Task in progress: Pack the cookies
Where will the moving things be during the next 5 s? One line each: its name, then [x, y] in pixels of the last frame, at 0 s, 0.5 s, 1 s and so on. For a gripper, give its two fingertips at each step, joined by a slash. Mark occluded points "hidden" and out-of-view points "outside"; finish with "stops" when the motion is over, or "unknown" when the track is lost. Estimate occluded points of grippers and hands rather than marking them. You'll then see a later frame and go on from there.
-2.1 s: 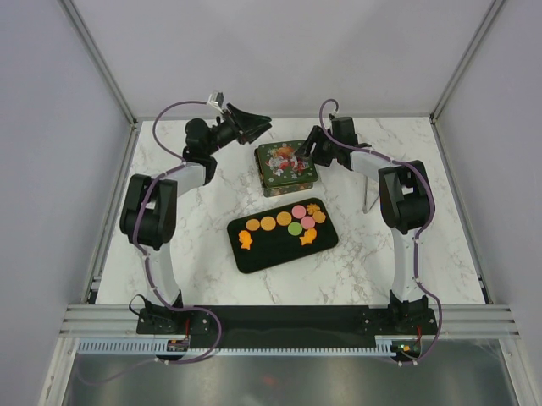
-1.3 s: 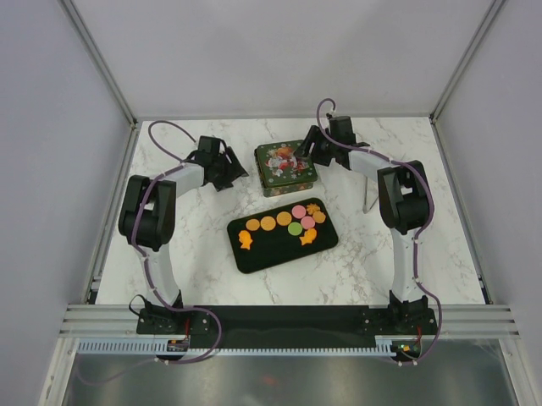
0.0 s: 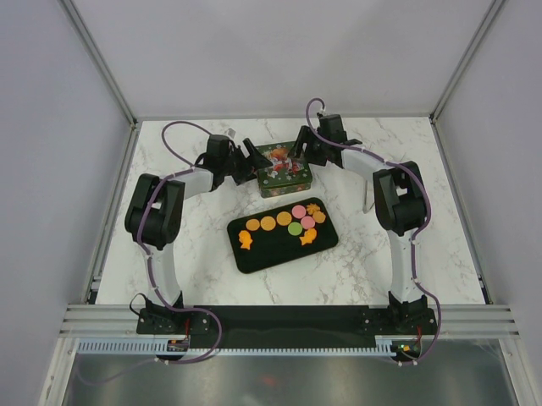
green Christmas tin lid: [284, 165] [284, 165] [284, 165] [284, 165] [283, 165] [283, 165] [283, 164] [282, 163] [280, 163] [275, 170] [272, 173]
square green tin base: [284, 173] [284, 173] [284, 173] [284, 173] [283, 173] [283, 172] [283, 170] [283, 169] [281, 168] [275, 174] [273, 177]
robot's left gripper: [256, 176]/[272, 164] [257, 175]/[272, 164] [257, 175]/[272, 164] [257, 176]/[272, 164] [257, 177]/[272, 166] [257, 179]/[272, 167] [258, 176]/[272, 164] [256, 165]/[271, 153] stops
robot's right gripper: [289, 156]/[306, 161] [288, 156]/[305, 161] [288, 156]/[307, 160] [288, 158]/[307, 161] [287, 160]/[307, 161] [284, 158]/[305, 158] [285, 156]/[306, 157] [289, 153]/[311, 155] [285, 151]/[305, 153] [280, 178]/[299, 180] [285, 176]/[306, 177]

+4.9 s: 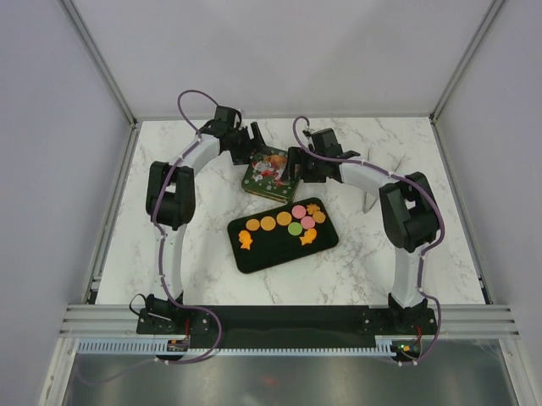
green Christmas tin lid: [272, 173] [274, 174] [274, 177] [275, 178] [277, 178] [281, 177] [284, 170] [285, 166] [283, 166] [280, 164] [276, 162]
square green tin base: [273, 177] [274, 177] [274, 176] [276, 177] [278, 176] [281, 176] [284, 173] [285, 171] [283, 172] [280, 171] [276, 170]
robot's left gripper: [253, 163]/[271, 154] [254, 162]/[271, 154] [256, 160]/[273, 152] [253, 151]/[272, 142] [229, 174]/[249, 161] [255, 197]/[273, 182] [262, 187]/[279, 173] [259, 178]/[277, 166] [256, 175]/[274, 165] [250, 163]/[269, 158] [250, 159]/[270, 157]
robot's right gripper: [283, 179]/[304, 180] [287, 144]/[308, 140] [280, 155]/[298, 149] [283, 156]/[302, 152] [287, 155]/[305, 151] [287, 154]/[306, 152] [289, 156]/[306, 157] [292, 160]/[308, 163] [294, 165]/[307, 168] [287, 175]/[297, 177] [291, 154]/[309, 159]

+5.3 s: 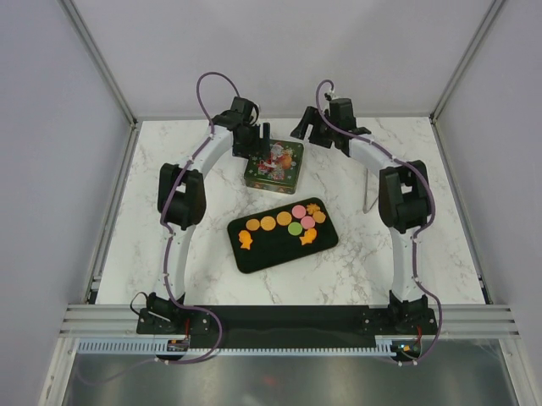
green Christmas tin lid: [274, 162] [274, 163] [277, 168] [279, 170] stops
robot's right gripper: [292, 136]/[309, 141] [290, 147]/[304, 152] [301, 155]/[311, 160] [308, 165]/[316, 170] [322, 160]/[322, 160] [298, 152]/[298, 152] [297, 167]/[297, 167] [299, 150]/[299, 150] [302, 163]/[302, 163] [296, 137]/[296, 137] [303, 163]/[303, 163]

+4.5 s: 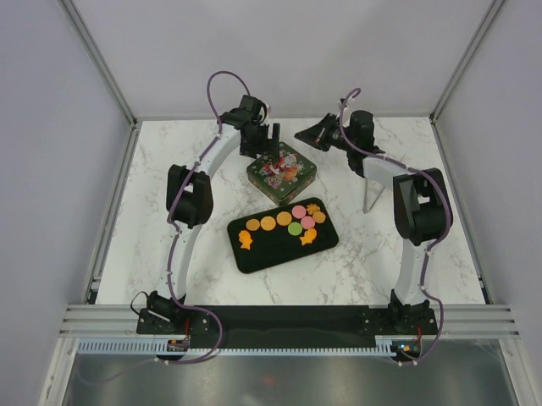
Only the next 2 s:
robot's left gripper: [257, 157]/[278, 157] [256, 158]/[278, 157] [254, 155]/[276, 155] [244, 125]/[267, 122] [239, 171]/[262, 170]
robot's right gripper: [296, 137]/[296, 137] [303, 163]/[303, 163] [306, 153]/[306, 153] [317, 114]/[336, 121] [339, 149]/[364, 158]

